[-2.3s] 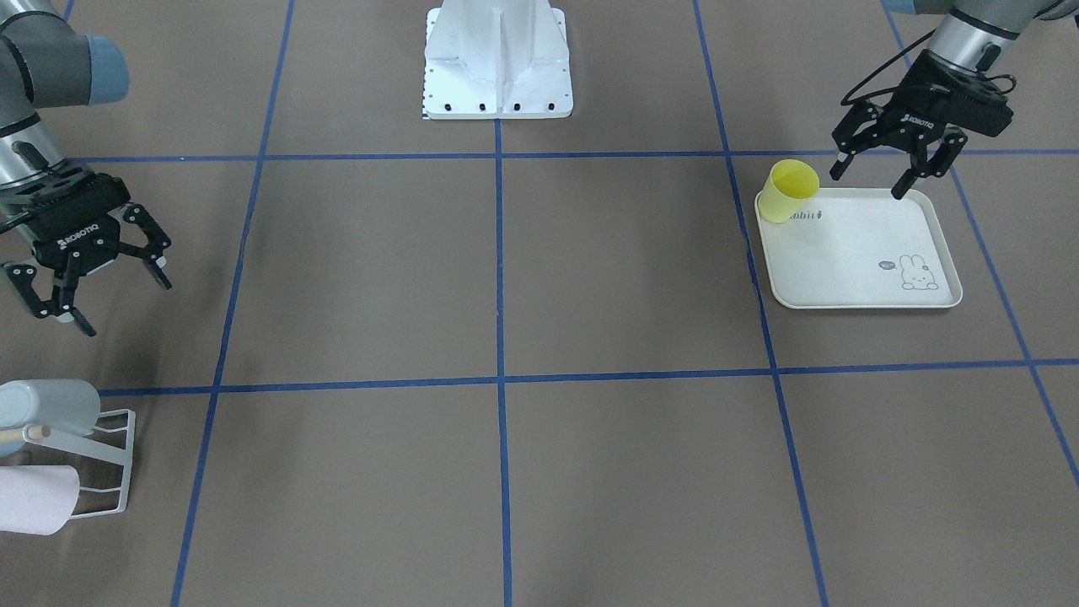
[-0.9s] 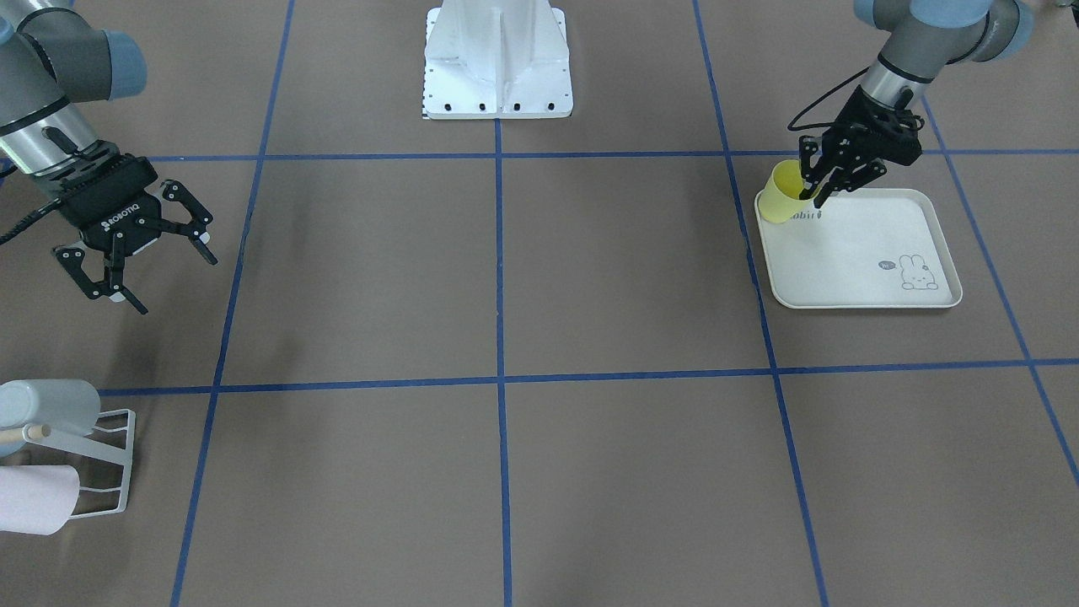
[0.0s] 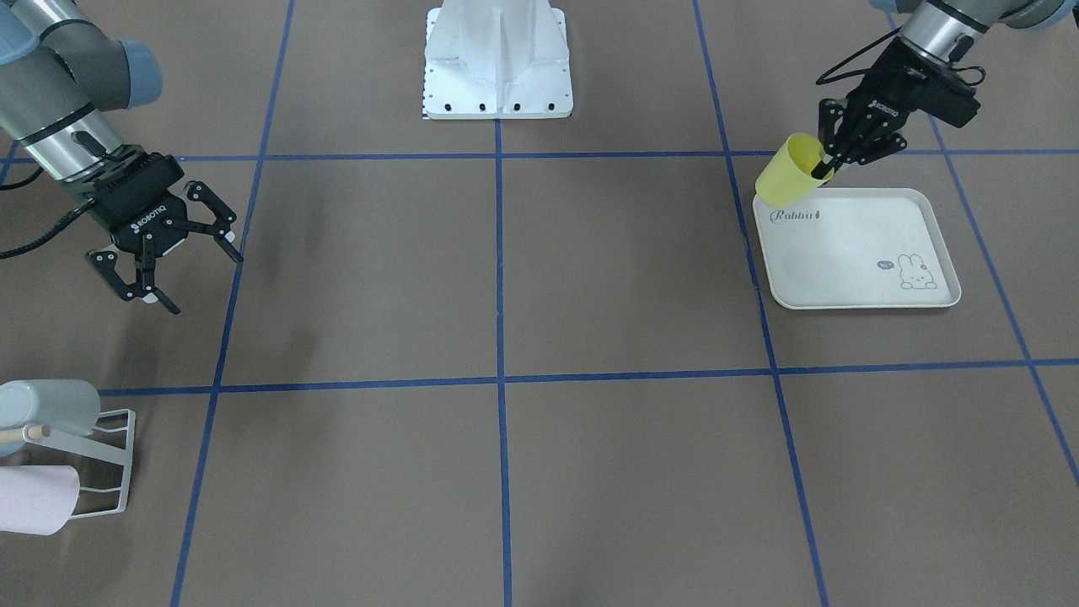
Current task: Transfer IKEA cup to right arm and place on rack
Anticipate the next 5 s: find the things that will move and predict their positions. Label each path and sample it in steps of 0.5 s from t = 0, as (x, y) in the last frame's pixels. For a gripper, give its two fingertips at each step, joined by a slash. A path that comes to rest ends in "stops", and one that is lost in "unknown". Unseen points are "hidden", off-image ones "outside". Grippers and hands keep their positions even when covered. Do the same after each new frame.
yellow cup: (792, 172) (697, 156) (601, 139) (542, 142) (521, 149) (517, 153) (514, 155) (512, 154) (502, 159) (473, 177) (408, 222)
robot's left gripper: (816, 181)/(814, 180) (712, 164)/(711, 163) (618, 139)/(617, 138) (555, 151)/(554, 150) (542, 154)/(541, 153) (540, 157)/(539, 157) (540, 161)/(539, 161) (538, 159)/(537, 158) (539, 158)/(536, 156) (583, 165)/(551, 145) (671, 176)/(635, 150)
robot's right gripper: (238, 264)/(180, 311) (289, 277)/(238, 325) (384, 263)/(336, 311) (465, 211)/(429, 260) (498, 171)/(470, 217) (508, 153)/(484, 197) (510, 148)/(487, 191) (510, 149)/(488, 188) (505, 162)/(487, 192) (478, 176)/(459, 207) (424, 213)/(400, 245)

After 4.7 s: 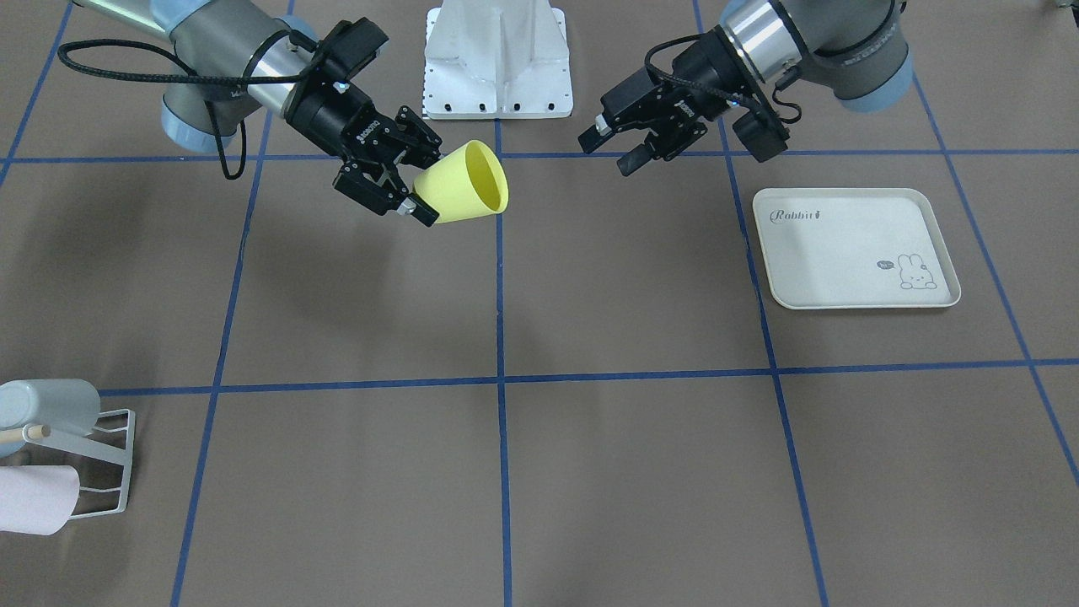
yellow cup: (462, 184) (373, 247) hidden hidden hidden hidden hidden hidden hidden hidden hidden
robot's left gripper: (620, 169)/(585, 145) (704, 186)/(666, 159) (739, 195)/(698, 168) stops
robot's right gripper: (459, 189)/(438, 219) (384, 240)/(354, 273) (184, 339)/(131, 372) outside outside outside outside outside outside outside outside

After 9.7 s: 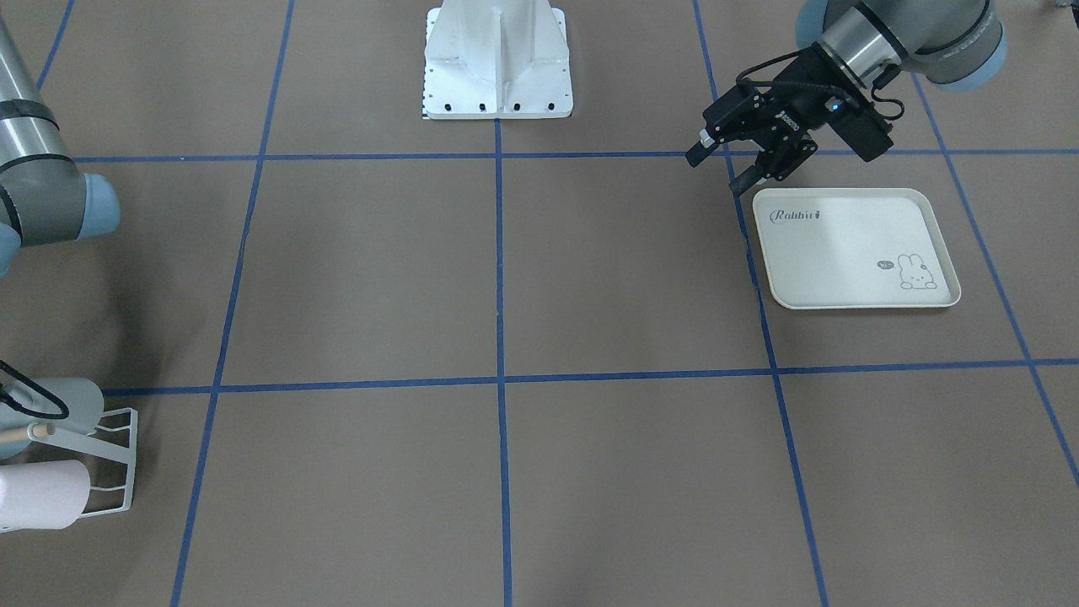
robot's left gripper: (732, 191)/(692, 162) (732, 190)/(691, 161) (732, 187)/(692, 158) (733, 182)/(693, 151) (732, 181)/(692, 150) (733, 181)/(693, 150) (734, 181)/(694, 150) (752, 187)/(710, 157) (890, 220)/(831, 193) (1075, 238)/(1001, 221) outside

